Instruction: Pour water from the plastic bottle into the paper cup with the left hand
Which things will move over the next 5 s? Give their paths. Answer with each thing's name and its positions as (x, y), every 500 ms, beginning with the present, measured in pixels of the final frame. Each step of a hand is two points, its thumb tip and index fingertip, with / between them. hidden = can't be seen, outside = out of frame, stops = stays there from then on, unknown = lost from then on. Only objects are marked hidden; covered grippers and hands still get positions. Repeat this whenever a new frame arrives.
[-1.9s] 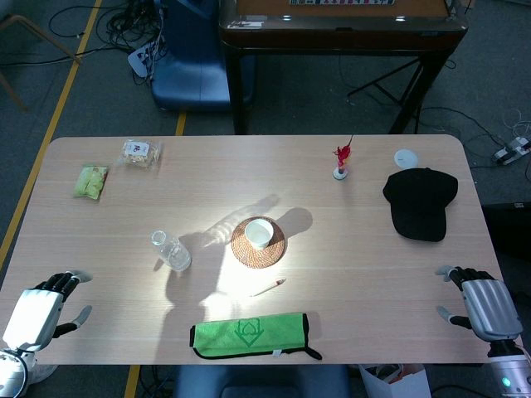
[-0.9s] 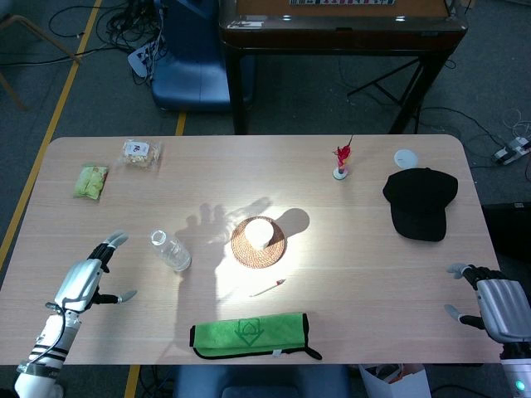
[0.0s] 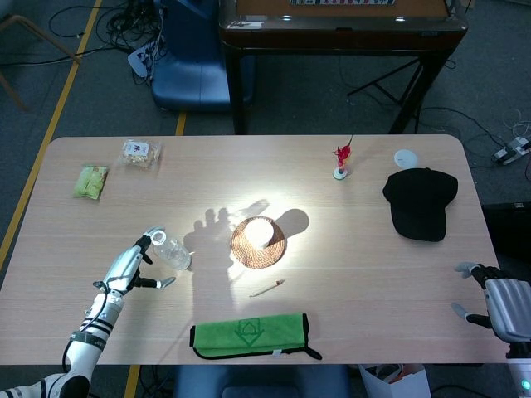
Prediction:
clear plastic bottle: (172, 251) (179, 251) (179, 251) (183, 251) (187, 255) (194, 247) (202, 242) (207, 236) (207, 231) (208, 227) (208, 224)
left robot hand: (175, 278)/(164, 228) (189, 273)/(176, 227) (193, 265)/(176, 221) (200, 262)/(188, 232) (206, 260)/(192, 239) (212, 257)/(200, 233) (215, 252)/(205, 223) (210, 249)/(210, 216) (206, 241)/(213, 211) (202, 236)/(216, 208) (200, 233)/(217, 205)
right robot hand: (452, 303)/(455, 269) (454, 303)/(456, 269) (454, 303)/(455, 269) (455, 303)/(459, 269) (457, 302)/(460, 268) (459, 302)/(462, 268) (461, 302)/(465, 266) (465, 300)/(471, 265) (471, 298)/(478, 263) (475, 297)/(483, 261) (476, 297)/(484, 261)

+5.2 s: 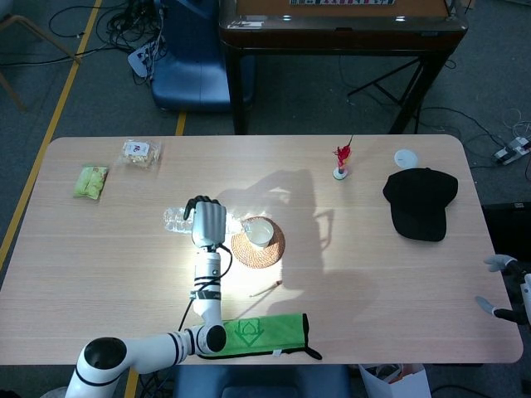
clear plastic bottle: (207, 222) (208, 222) (208, 221) (207, 220) (207, 221) (205, 224) (217, 226) (207, 218) (178, 215) (165, 227) (153, 237)
left robot hand: (200, 232)/(217, 203) (201, 231)/(219, 204) (200, 231)/(218, 203) (200, 230)/(218, 202) (199, 231)/(217, 203) (197, 234)/(214, 206) (217, 234)/(222, 206) (219, 231)/(203, 204) (198, 219)/(178, 199) (184, 231)/(163, 211) (169, 242)/(150, 220)
right robot hand: (475, 297)/(484, 261) (475, 297)/(484, 261) (475, 297)/(483, 261) (474, 297)/(482, 262) (474, 297)/(482, 262) (473, 298)/(480, 262) (472, 298)/(479, 264) (471, 299)/(478, 265) (466, 301)/(472, 266) stops

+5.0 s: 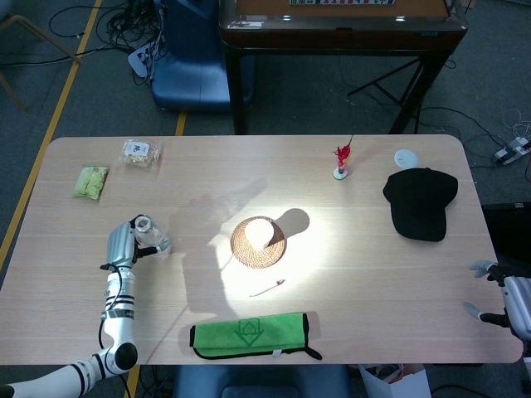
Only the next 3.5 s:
clear plastic bottle: (153, 237) (149, 240) (150, 243) (147, 241) stops
left robot hand: (169, 242)/(150, 220) (168, 244)/(148, 224) (166, 250)/(147, 222) (161, 250)/(137, 210) (156, 250)/(129, 209) (147, 258)/(124, 215) (135, 277)/(119, 231) (125, 300)/(121, 256)
right robot hand: (464, 303)/(469, 268) (463, 303)/(468, 268) (462, 303)/(467, 268) (461, 304)/(465, 269) (459, 305)/(462, 270) (456, 305)/(460, 271) stops

